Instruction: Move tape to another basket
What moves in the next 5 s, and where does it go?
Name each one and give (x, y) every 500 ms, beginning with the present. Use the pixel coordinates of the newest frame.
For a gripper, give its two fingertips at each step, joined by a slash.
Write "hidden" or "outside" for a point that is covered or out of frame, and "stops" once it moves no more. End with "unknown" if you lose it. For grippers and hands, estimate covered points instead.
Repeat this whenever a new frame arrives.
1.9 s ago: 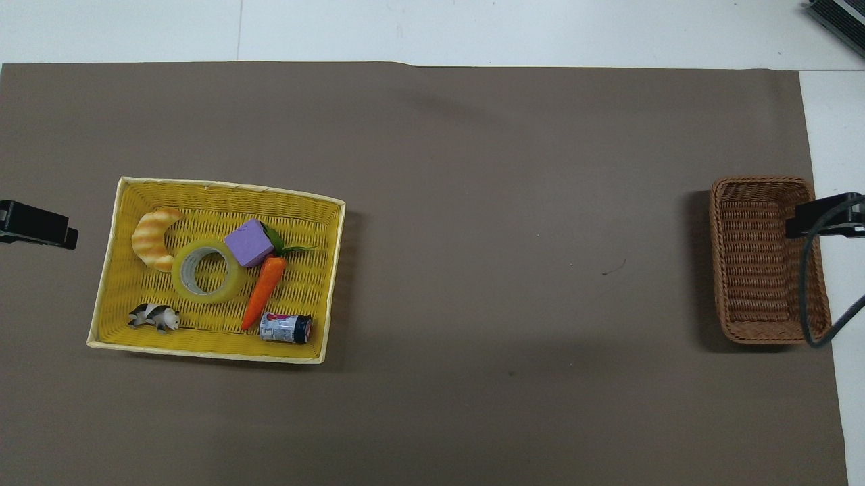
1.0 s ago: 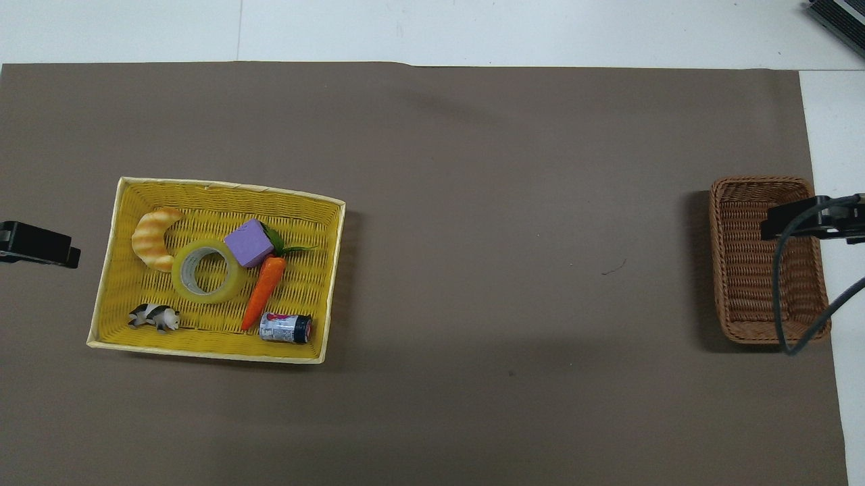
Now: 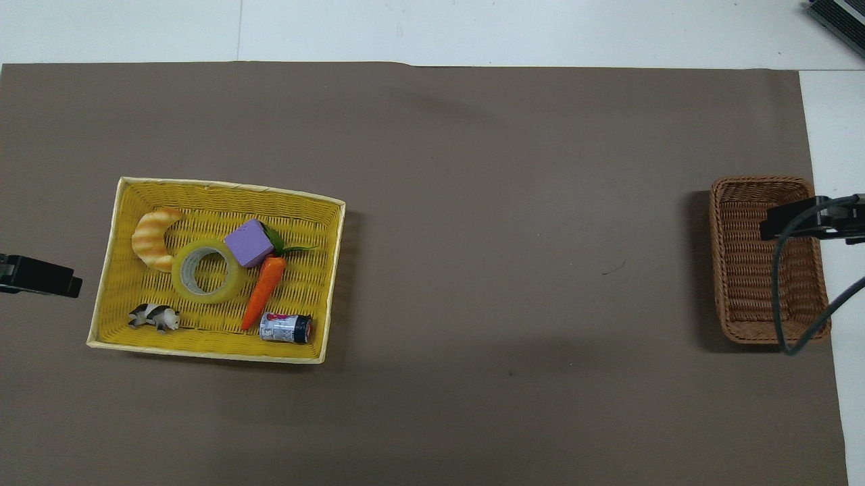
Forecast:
yellow tape roll: (207, 271) (207, 271) (207, 271) (207, 271) (212, 271) (199, 251) (231, 232) (322, 228) (423, 243) (498, 262) (530, 265)
robot's left gripper: (69, 287)/outside (90, 287)/(25, 274) (138, 280)/(82, 268) (177, 266)/(134, 259) (197, 265)/(182, 264) (183, 250)/(173, 249) (190, 231)/(179, 233) (307, 238)/(295, 242) (402, 251)/(390, 258) (484, 280)/(470, 287) (504, 276)/(490, 284)
robot's right gripper: (846, 234)/(767, 230) (844, 234)/(764, 231) (843, 234)/(764, 231) (843, 234)/(764, 231) (843, 235)/(764, 231) (838, 236)/(760, 232) (778, 239)/(710, 235) (649, 246)/(589, 244) (573, 262)/(520, 259) (566, 267)/(516, 263) (572, 265)/(536, 267)

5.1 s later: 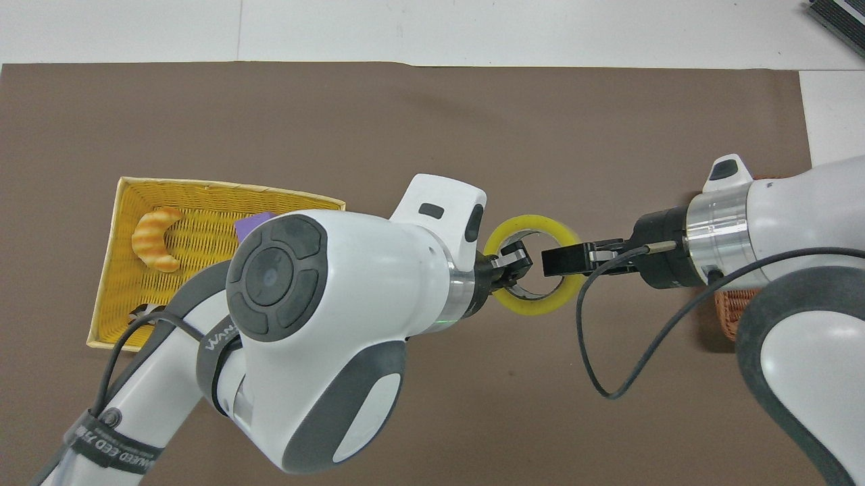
yellow tape roll: (534, 265) (546, 266) (612, 251) (744, 228) (796, 224) (784, 239) (771, 251) (765, 254) stops
robot's left gripper: (508, 275)/(494, 283) (511, 246)/(454, 279) (378, 210)/(316, 238) (227, 190)/(159, 198) (152, 225)/(74, 229) (116, 232)/(35, 234) (124, 232)/(47, 235) (116, 233)/(39, 236) stops
robot's right gripper: (565, 266)/(538, 268) (558, 267)/(558, 267) (615, 257)/(615, 257) (745, 233)/(745, 233) (796, 231)/(796, 231) (781, 243)/(781, 243) (768, 254)/(768, 254) (775, 257)/(762, 253) (818, 235)/(792, 230) (847, 198)/(799, 203) (824, 189)/(763, 189)

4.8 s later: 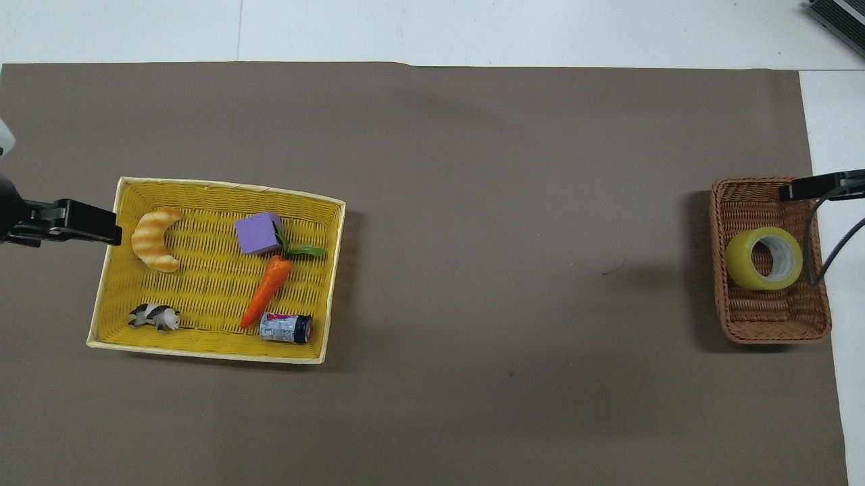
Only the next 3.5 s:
robot's right gripper: (839, 189)/(782, 192) (793, 202)/(728, 200) (758, 216)/(687, 210) (833, 237)/(749, 227) (860, 244)/(777, 235) outside/(781, 237) outside/(788, 239) outside/(796, 257)

